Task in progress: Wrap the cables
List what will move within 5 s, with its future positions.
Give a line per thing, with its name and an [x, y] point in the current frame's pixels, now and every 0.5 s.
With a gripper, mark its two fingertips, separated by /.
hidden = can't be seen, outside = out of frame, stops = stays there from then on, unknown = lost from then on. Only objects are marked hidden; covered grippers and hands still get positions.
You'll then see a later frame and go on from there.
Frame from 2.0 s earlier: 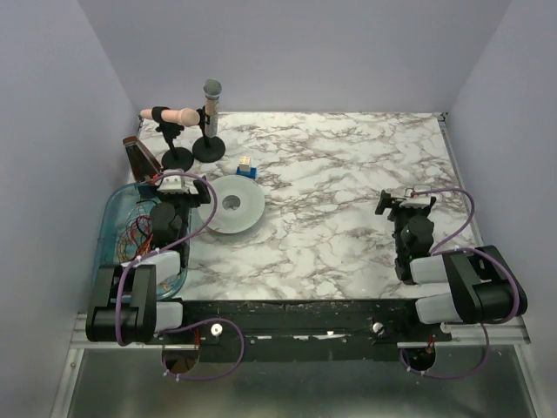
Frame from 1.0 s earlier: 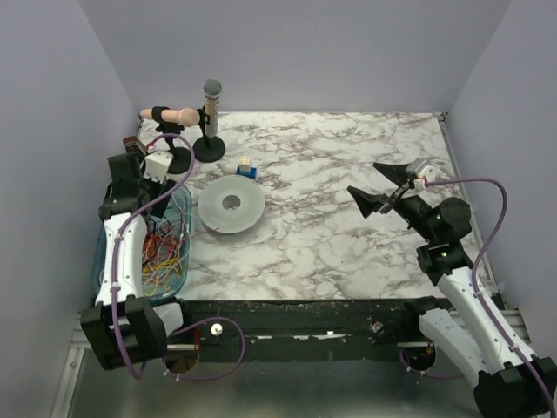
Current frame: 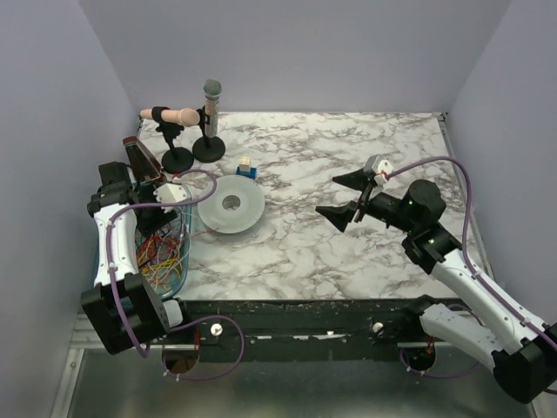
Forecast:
thin red cable: [150, 239] [154, 233] [145, 182] [166, 168] [178, 159] [205, 141] [269, 117] [390, 118] [385, 160] [316, 204] [329, 212]
robot's left gripper: [149, 208]/[160, 226] [149, 200]/[149, 200] [72, 75]/[72, 75] [117, 80]/[117, 80] [149, 99]/[149, 99] [147, 126]/[179, 160] [155, 166]/[178, 194] [150, 168]/[173, 194] [178, 176]/[197, 204] [222, 198]/[234, 225] [236, 203]/[245, 229]
robot's right gripper: [317, 207]/[332, 179] [316, 207]/[331, 176] [248, 180]/[261, 137] [174, 131]/[191, 97] [165, 112]/[172, 99] [209, 88]/[209, 88] [303, 20]/[303, 20] outside [374, 90]/[374, 90] [354, 164]/[354, 164] [369, 182]/[369, 182]

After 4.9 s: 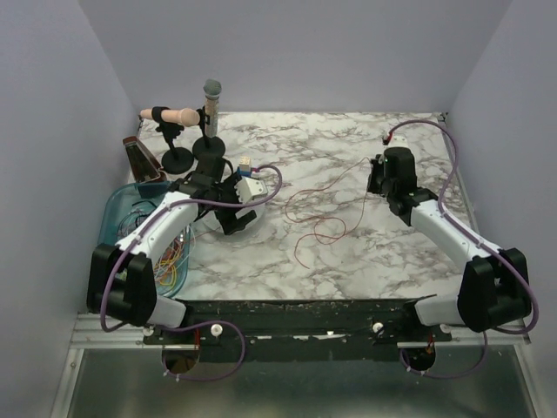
grey cable spool: [231, 205] [231, 205] [237, 209] [261, 226] [266, 221] stops
thin red cable: [329, 212] [329, 213] [330, 214] [333, 217] [336, 225] [347, 225] [358, 191] [363, 190] [362, 189] [365, 187] [357, 184]
robot's left gripper: [234, 202]/[244, 228] [239, 205]/[248, 229] [240, 210]/[246, 234] [269, 228]/[270, 254] [291, 183]/[294, 214] [306, 204]/[301, 239] [330, 197]/[334, 228] [331, 192]/[340, 220] [341, 211]/[343, 235] [350, 210]/[352, 222] [334, 220]/[334, 220]
robot's right gripper: [369, 178]/[369, 178] [367, 183]/[367, 183] [371, 178]/[371, 178] [375, 182]/[375, 182] [364, 181]/[364, 181] [374, 167]/[374, 167] [392, 129]/[392, 129] [393, 122]/[393, 122] [394, 121]/[394, 121] [396, 120]/[396, 120] [391, 120]/[391, 120]

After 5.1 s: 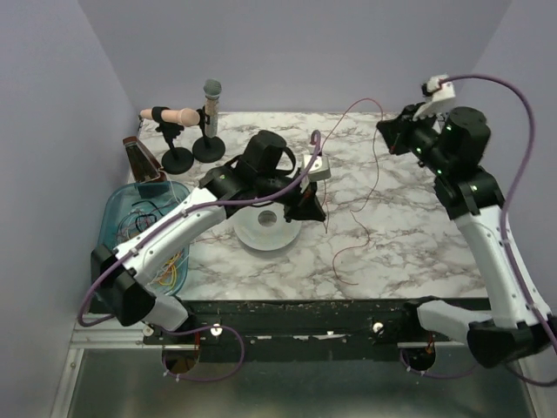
thin red cable: [355, 183] [324, 207] [320, 202] [329, 207] [336, 185] [341, 182] [329, 181] [322, 183] [317, 185] [310, 205] [298, 212]
robot's left gripper: [325, 220]/[325, 220] [312, 191]/[312, 191] [313, 180]/[313, 180] [286, 162]/[304, 180] [263, 139]/[284, 150] [268, 128]/[284, 121] [273, 120]/[283, 113] [276, 120]/[281, 116] [277, 115]/[277, 115] [253, 130]/[253, 130] [185, 181]/[185, 181]
robot's right gripper: [377, 125]/[380, 125] [336, 194]/[358, 176] [309, 200]/[320, 187] [313, 170]/[313, 170] [342, 126]/[342, 126] [322, 116]/[322, 116] [304, 120]/[304, 120] [298, 119]/[298, 119] [290, 123]/[290, 123] [278, 170]/[293, 165] [289, 207]/[308, 193]

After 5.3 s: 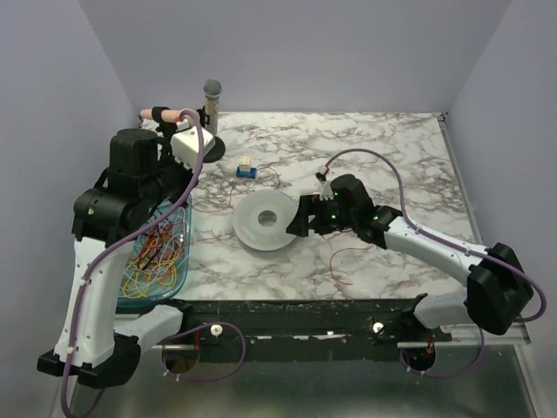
grey cable spool: [267, 220] [267, 220] [270, 219] [279, 216] [284, 225] [284, 232] [283, 230] [281, 227] [283, 225] stops
thin red cable: [292, 216] [292, 219] [292, 216] [298, 222] [307, 234] [311, 241] stops
robot's left gripper: [198, 182]/[198, 182] [208, 161]/[208, 161] [213, 155]/[213, 155] [227, 133]/[227, 133] [251, 220]/[251, 220] [265, 234]/[265, 234] [271, 234]/[271, 234] [279, 227]/[279, 227] [274, 214]/[274, 214] stops
robot's right gripper: [287, 229]/[308, 225] [283, 231]/[297, 234] [280, 221]/[280, 221] [303, 221]/[303, 221] [307, 234]/[307, 234] [307, 241]/[307, 240] [308, 242]/[304, 226] [307, 228]/[306, 207] [301, 201]/[314, 174] [285, 193]/[293, 182] [276, 195]/[278, 193]

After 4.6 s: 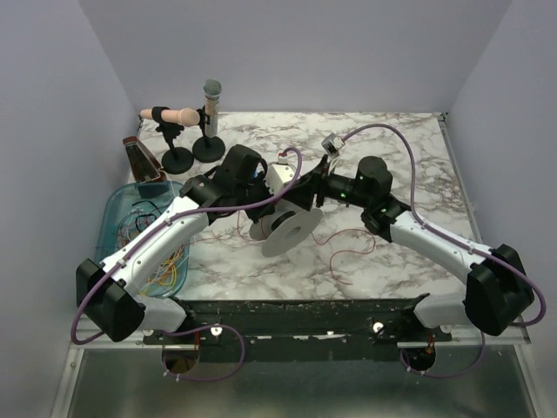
grey cable spool: [285, 225] [285, 225] [284, 224] [283, 224] [275, 228] [267, 229] [268, 224] [272, 210] [277, 201] [279, 194] [280, 193]
robot's left gripper: [274, 213]/[274, 213] [275, 214]/[275, 214] [268, 202]/[277, 218] [260, 189]/[271, 216] [269, 192]/[278, 214] [260, 197]/[270, 212] [257, 211]/[257, 211] [256, 194]/[256, 194] [256, 187]/[270, 189] [263, 188]/[278, 194] [262, 186]/[279, 195]
robot's right gripper: [281, 195]/[289, 185] [276, 195]/[277, 194] [279, 195]/[279, 195] [281, 196]/[281, 196] [287, 196]/[287, 196] [282, 195]/[282, 195] [273, 193]/[273, 193] [267, 185]/[267, 185] [273, 180]/[273, 180] [272, 190]/[272, 190] [273, 176]/[273, 176]

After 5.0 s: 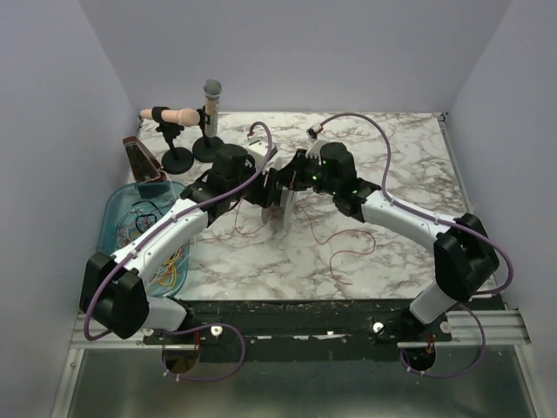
grey cable spool: [280, 193] [279, 190] [278, 186] [278, 183] [279, 183] [279, 185] [278, 175] [279, 155] [262, 157] [256, 218] [271, 202]
thin red cable: [312, 230] [313, 229] [313, 227] [312, 225] [312, 224] [312, 224] [312, 221] [313, 216] [329, 197] [353, 156] [324, 159]
robot's left gripper: [262, 186]/[279, 195] [263, 183]/[276, 190] [265, 186]/[274, 191] [266, 182]/[273, 185] [269, 181]/[269, 181] [265, 183]/[265, 183] [261, 179]/[261, 179] [259, 152]/[259, 152] [239, 144]/[239, 144] [241, 216]/[241, 216] [259, 192]/[259, 192]
robot's right gripper: [273, 176]/[273, 176] [272, 172]/[272, 172] [273, 177]/[273, 177] [271, 172]/[271, 172] [271, 171]/[272, 171] [277, 173]/[298, 165] [295, 226]/[314, 215] [308, 224]/[309, 224] [359, 181]/[359, 181] [401, 98]/[401, 98] [347, 99]/[347, 99]

